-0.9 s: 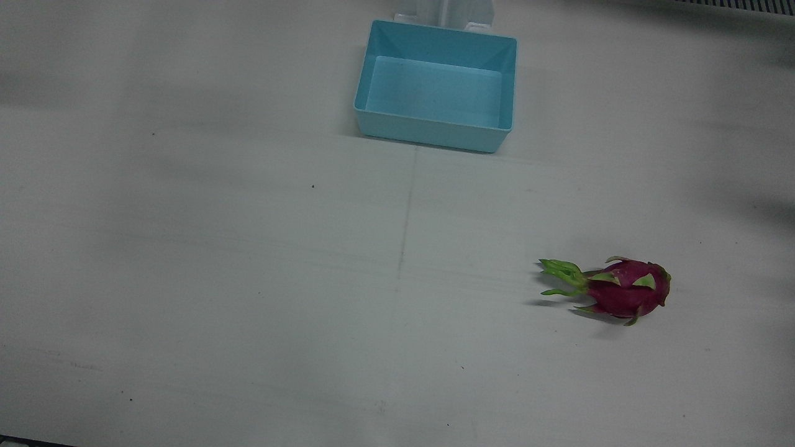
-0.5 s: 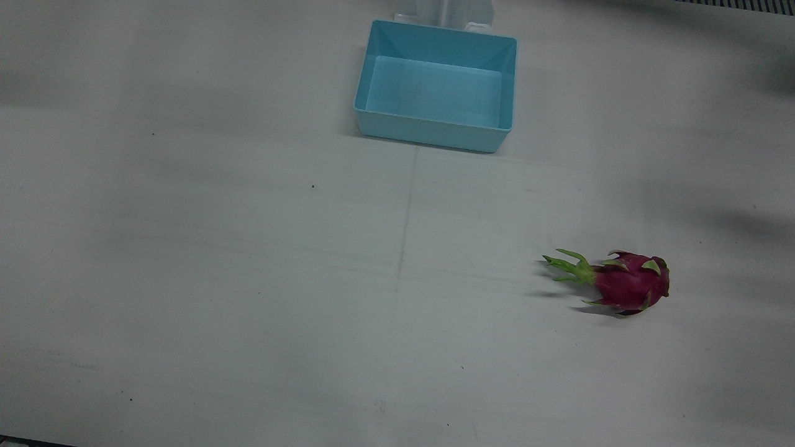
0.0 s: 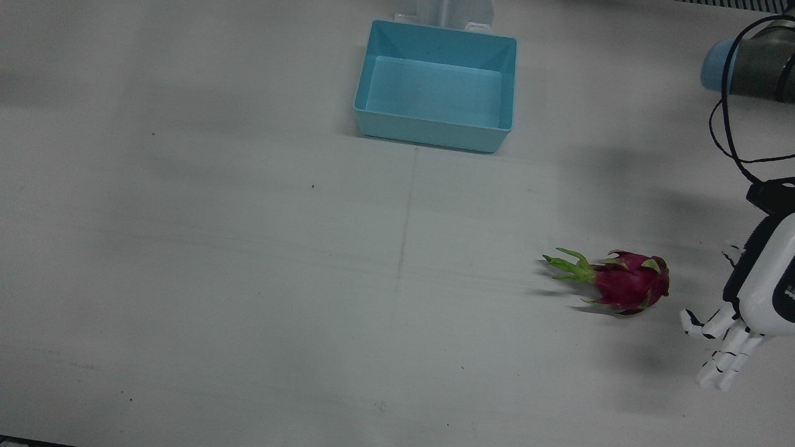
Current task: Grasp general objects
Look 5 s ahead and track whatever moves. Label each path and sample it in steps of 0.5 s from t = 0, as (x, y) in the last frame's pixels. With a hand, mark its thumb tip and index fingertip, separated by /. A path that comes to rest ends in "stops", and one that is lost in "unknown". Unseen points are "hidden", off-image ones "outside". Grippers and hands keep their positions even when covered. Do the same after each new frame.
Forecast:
pink dragon fruit: (622, 282) (622, 282) (623, 282) (624, 281) (625, 280) (629, 273) (623, 254) (586, 201) (549, 148) hidden hidden
white and black robot hand: (725, 246)/(683, 313) (678, 239)/(619, 317) (651, 239)/(593, 315) (637, 244)/(590, 309) (625, 248)/(589, 303) (625, 247)/(602, 291) (618, 234)/(602, 267) (593, 188)/(567, 208) (568, 142)/(533, 149) (533, 96)/(493, 97) (489, 51)/(449, 51)

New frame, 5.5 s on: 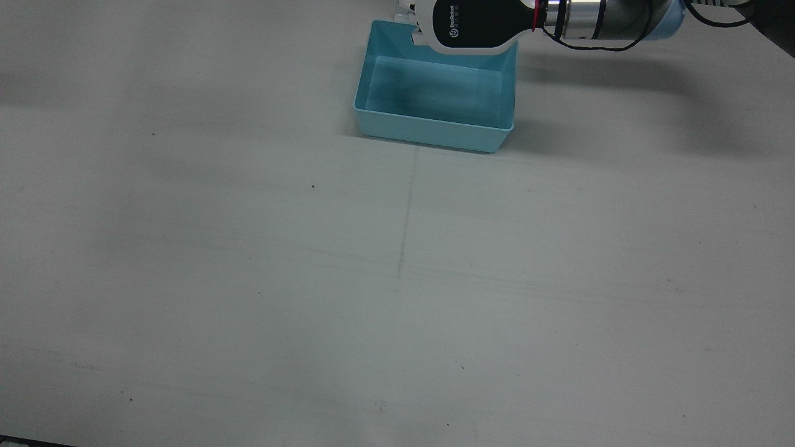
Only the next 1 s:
white and black robot hand: (445, 5)/(405, 4) (516, 63)/(461, 84) (587, 122)/(518, 164)

